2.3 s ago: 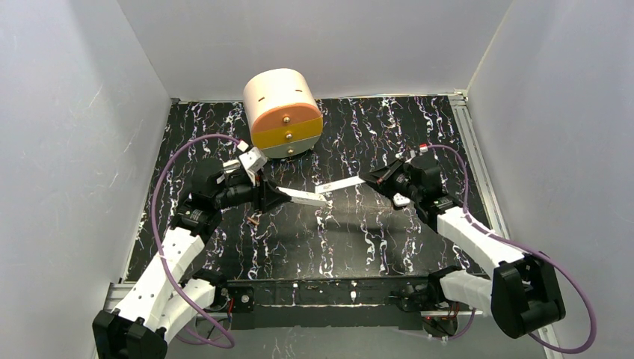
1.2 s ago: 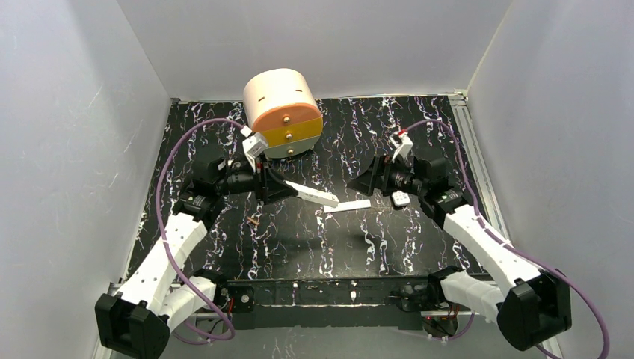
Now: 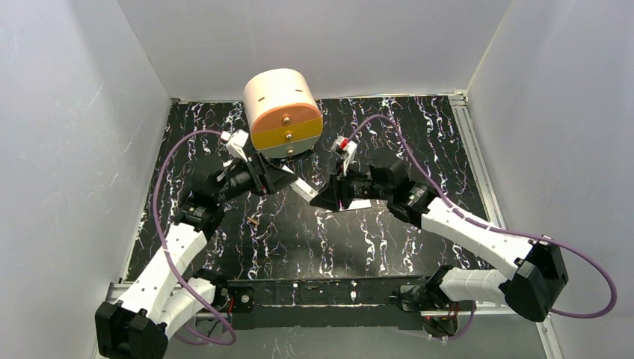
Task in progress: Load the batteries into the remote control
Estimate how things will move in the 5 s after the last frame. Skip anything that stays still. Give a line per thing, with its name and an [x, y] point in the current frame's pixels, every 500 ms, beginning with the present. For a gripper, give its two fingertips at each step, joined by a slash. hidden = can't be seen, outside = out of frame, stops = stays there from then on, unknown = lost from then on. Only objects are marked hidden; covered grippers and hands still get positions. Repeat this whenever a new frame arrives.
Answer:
white remote control: [300, 186] [282, 182] [281, 179] [252, 180] [222, 189] [206, 202] [203, 204] [204, 204] [219, 199] [245, 191] [291, 175]
copper-coloured battery: [254, 221] [254, 221] [254, 221] [254, 221] [254, 221] hidden hidden hidden hidden hidden [331, 163]
robot's left gripper: [285, 176]/[297, 175] [287, 175]/[291, 170] [285, 175]/[288, 173] [267, 170]/[272, 168] [208, 177]/[215, 174] [186, 184]/[193, 180] [186, 184]/[193, 181] [189, 184]/[196, 181] [191, 183]/[198, 180] [241, 180]/[248, 179] [291, 163]/[295, 164]
robot's right gripper: [310, 201]/[314, 196] [289, 197]/[296, 192] [290, 198]/[297, 194] [282, 201]/[301, 191] [266, 222]/[272, 218] [246, 230]/[253, 225] [253, 220]/[256, 218] [250, 222]/[255, 219] [254, 217]/[255, 216] [304, 197]/[305, 197] [331, 164]/[332, 164]

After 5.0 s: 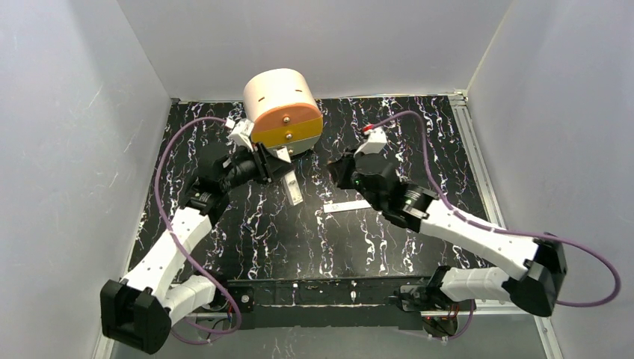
white remote control: [289, 177] [297, 168] [302, 162] stops
copper-coloured battery: [331, 165] [318, 163] [303, 165] [305, 160] [302, 167] [303, 168] stops
robot's left gripper: [290, 165]/[294, 165] [306, 150]/[307, 149] [305, 152]/[306, 150] [305, 151]/[306, 149] [305, 152]/[305, 149] [304, 150]/[304, 147] stops
robot's right gripper: [330, 165]/[331, 165] [321, 155]/[322, 155] [303, 164]/[304, 163] [302, 159]/[304, 159] [302, 166]/[303, 165] [303, 168]/[306, 167] [297, 170]/[310, 165] [305, 155]/[329, 153] [328, 145]/[336, 159] [311, 149]/[314, 164] [298, 154]/[304, 167]

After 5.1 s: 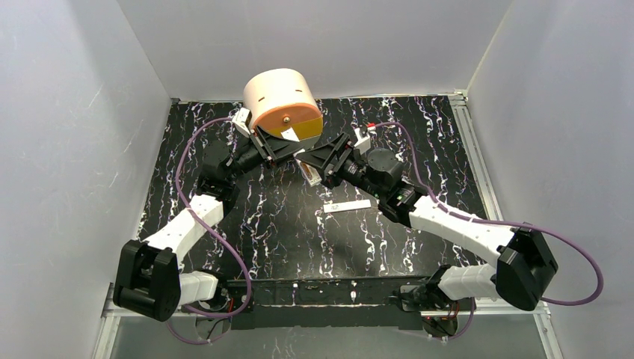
white remote control: [301, 158] [301, 158] [300, 157] [300, 157] [300, 157] [292, 161] [278, 166] [225, 178] [194, 183] [184, 183] [184, 181]
copper-coloured battery: [306, 171] [306, 172] [306, 172] [306, 172] [306, 172] [298, 175] [285, 179] [237, 187] [207, 191] [198, 191] [196, 191]
robot's left gripper: [303, 146]/[303, 143] [303, 147]/[303, 144] [303, 146]/[303, 143] [303, 146]/[303, 143] [303, 145]/[303, 142] [301, 146]/[301, 143] [276, 155]/[279, 153] [210, 169]/[215, 165] [175, 175]/[181, 170] [172, 174]/[179, 169] [171, 170]/[178, 166]
robot's right gripper: [297, 155]/[304, 168] [296, 161]/[300, 170] [295, 161]/[298, 167] [297, 158]/[302, 169] [300, 164]/[301, 166] [309, 158]/[315, 166] [310, 168]/[321, 176] [257, 216]/[274, 212] [250, 231]/[263, 223] [245, 230]/[253, 223] [252, 230]/[253, 228]

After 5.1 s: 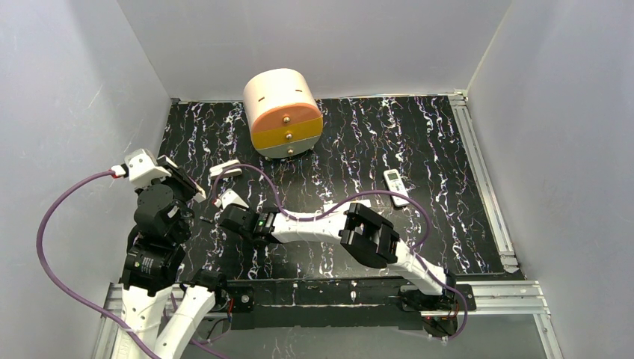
white remote control: [184, 181] [203, 184] [244, 187] [286, 190] [291, 192] [291, 190] stops
copper-coloured battery: [196, 190] [213, 194] [251, 198] [290, 202] [293, 205] [294, 203] stops
robot's left gripper: [171, 170]/[179, 166] [192, 173]/[198, 170] [257, 186]/[262, 185] [288, 182]/[291, 180] [294, 184]/[296, 183] [294, 181]/[297, 180] stops
robot's right gripper: [252, 229]/[253, 228] [272, 228]/[273, 227] [301, 215]/[302, 215] [307, 195]/[308, 195] [302, 199]/[303, 199] [300, 203]/[301, 203] [302, 206]/[304, 206] [299, 207]/[302, 207] [298, 205]/[300, 204] [298, 203]/[304, 202] [299, 192]/[311, 191]

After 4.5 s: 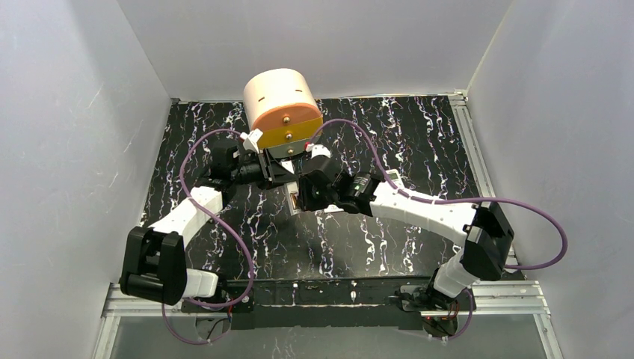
white remote control: [291, 187] [294, 188] [296, 177] [296, 165] [293, 157] [291, 156] [290, 156] [290, 156] [291, 158] stops
copper-coloured battery: [294, 201] [296, 201] [299, 188] [298, 173] [296, 163] [295, 162] [294, 162] [294, 164] [295, 167] [297, 172] [298, 177]
dark battery: [297, 200] [300, 200] [303, 187] [302, 172] [299, 162] [298, 161] [297, 161] [297, 163] [298, 166] [300, 171] [301, 176]
robot's left gripper: [295, 180]/[297, 178] [296, 180]/[299, 177] [299, 172]/[301, 168] [298, 156]/[297, 151] [293, 145]/[291, 140] [293, 146]/[290, 141] [292, 147]/[290, 141] [292, 148]/[290, 142] [294, 150]/[292, 145] [294, 151]/[293, 146] [297, 151]/[296, 148]
robot's right gripper: [298, 203]/[304, 202] [298, 192]/[310, 191] [310, 183]/[328, 189] [308, 167]/[320, 177] [305, 158]/[313, 170] [303, 156]/[309, 168] [301, 157]/[307, 167] [297, 159]/[301, 168] [296, 161]/[299, 167] [295, 163]/[299, 170] [296, 168]/[300, 173]

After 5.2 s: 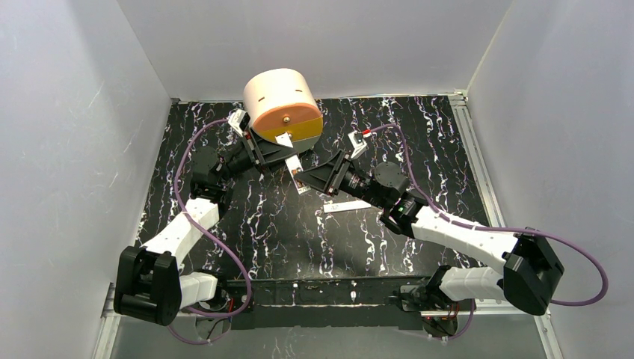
white remote control: [293, 164] [293, 165] [291, 170] [287, 171] [281, 172] [285, 190] [293, 221] [295, 233] stops
copper-coloured battery: [297, 178] [297, 178] hidden hidden hidden hidden hidden hidden [308, 236] stops
dark battery: [301, 178] hidden hidden hidden hidden hidden hidden hidden [308, 233] stops
robot's left gripper: [298, 152]/[297, 149] [298, 154]/[297, 151] [291, 160]/[291, 157] [289, 163]/[290, 160] [285, 166]/[286, 162] [252, 182]/[269, 166] [210, 199]/[235, 181] [208, 199]/[234, 182] [216, 198]/[242, 182] [245, 189]/[268, 177] [294, 206]/[312, 193]
robot's right gripper: [295, 174]/[297, 176] [292, 177]/[302, 180] [287, 172]/[306, 159] [282, 187]/[297, 173] [284, 182]/[291, 176] [290, 195]/[294, 188] [298, 234]/[300, 226] [301, 241]/[302, 232] [299, 245]/[302, 226] [324, 186]/[341, 180] [363, 194]/[378, 198]

